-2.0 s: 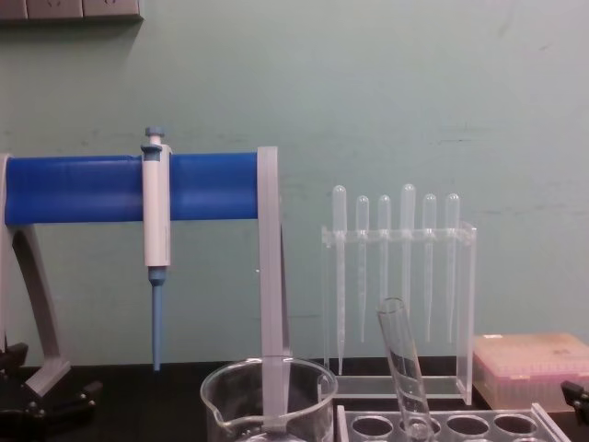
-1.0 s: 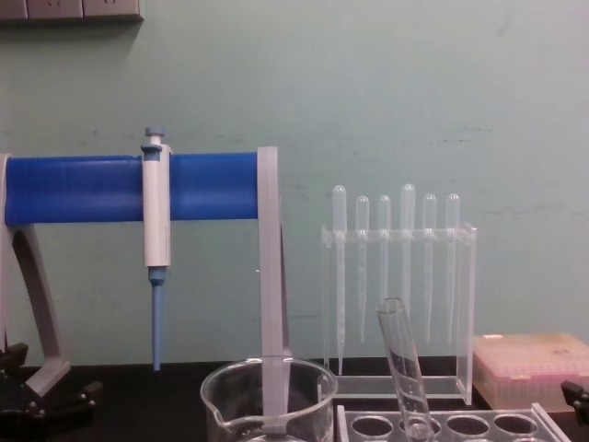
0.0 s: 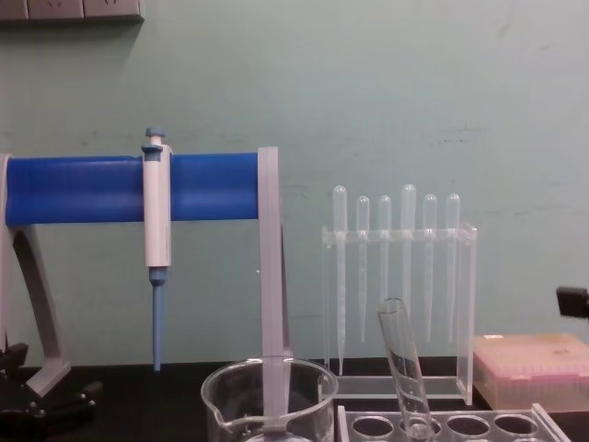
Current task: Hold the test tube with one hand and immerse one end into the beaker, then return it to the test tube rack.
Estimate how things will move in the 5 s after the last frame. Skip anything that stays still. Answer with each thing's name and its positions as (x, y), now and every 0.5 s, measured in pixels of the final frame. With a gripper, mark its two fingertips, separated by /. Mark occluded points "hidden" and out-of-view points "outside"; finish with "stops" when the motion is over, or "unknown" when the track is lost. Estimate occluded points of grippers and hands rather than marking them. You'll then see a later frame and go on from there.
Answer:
glass test tube: (414, 408) (414, 408) (414, 408) (414, 408) (414, 408) (414, 408) (417, 402) (429, 370) (441, 339) (444, 310) (440, 283)
robot's right gripper: (567, 303)/outside (538, 363)/(552, 299) (463, 394)/(475, 326) (412, 406)/(430, 340) (395, 413)/(416, 348) (396, 405)/(414, 353) (404, 387)/(411, 365) (407, 383)/(412, 367) (438, 320)/(444, 309) (454, 238)/(460, 230) (440, 214)/(446, 206)

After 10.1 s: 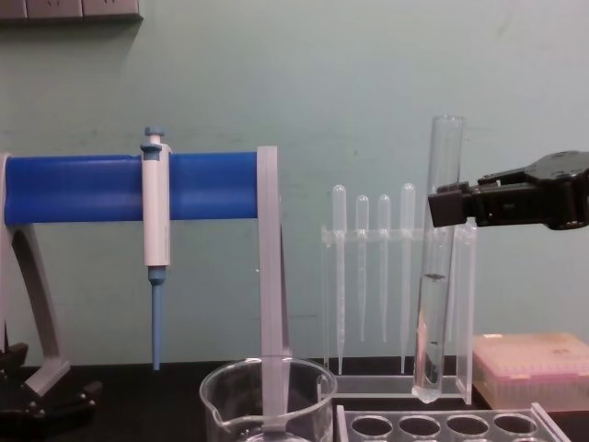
glass test tube: (437, 260) (437, 260) (437, 260) (389, 196) (312, 226) (287, 290) (279, 348) (283, 376) (284, 385) (284, 391) (284, 390)
robot's right gripper: (440, 214)/(446, 206) (440, 214)/(446, 206) (440, 214)/(446, 206) (391, 142)/(397, 138) (301, 173)/(310, 167) (283, 248)/(292, 238) (276, 315)/(285, 302) (281, 340)/(291, 327) (279, 359)/(289, 345) stops

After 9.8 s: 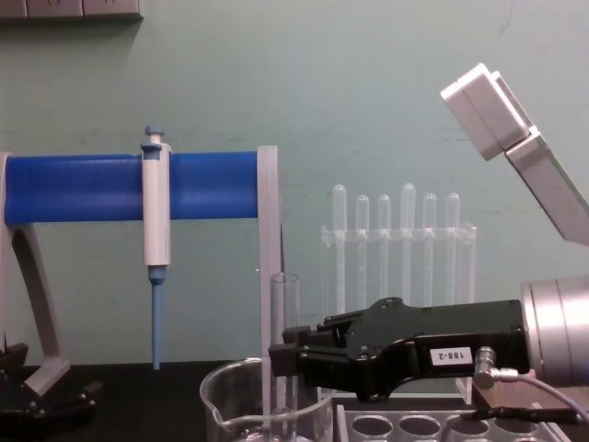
glass test tube: (284, 390) (284, 390) (284, 390) (278, 357) (306, 246) (384, 257) (433, 277) (437, 311) (441, 346) (440, 371) (437, 393)
robot's right gripper: (280, 359)/(290, 345) (280, 359)/(290, 345) (280, 359)/(290, 345) (276, 321)/(286, 308) (309, 203)/(318, 194) (400, 166)/(408, 158) (446, 249)/(452, 238) (448, 282)/(454, 270) (445, 315)/(451, 303) (438, 353)/(444, 340) (436, 369)/(442, 355)

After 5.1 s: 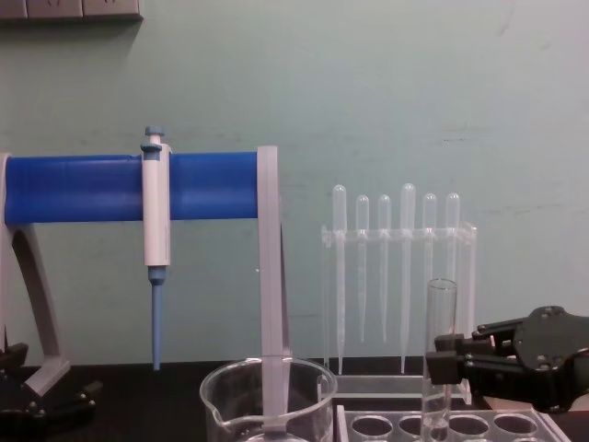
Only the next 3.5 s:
glass test tube: (437, 393) (439, 401) (430, 412) stops
robot's right gripper: (437, 369)/(442, 355) (432, 373)/(442, 349) (425, 376)/(446, 328) (430, 268)/(458, 227) (491, 245)/(541, 221) (536, 301)/outside (584, 373)/outside (579, 378)/outside

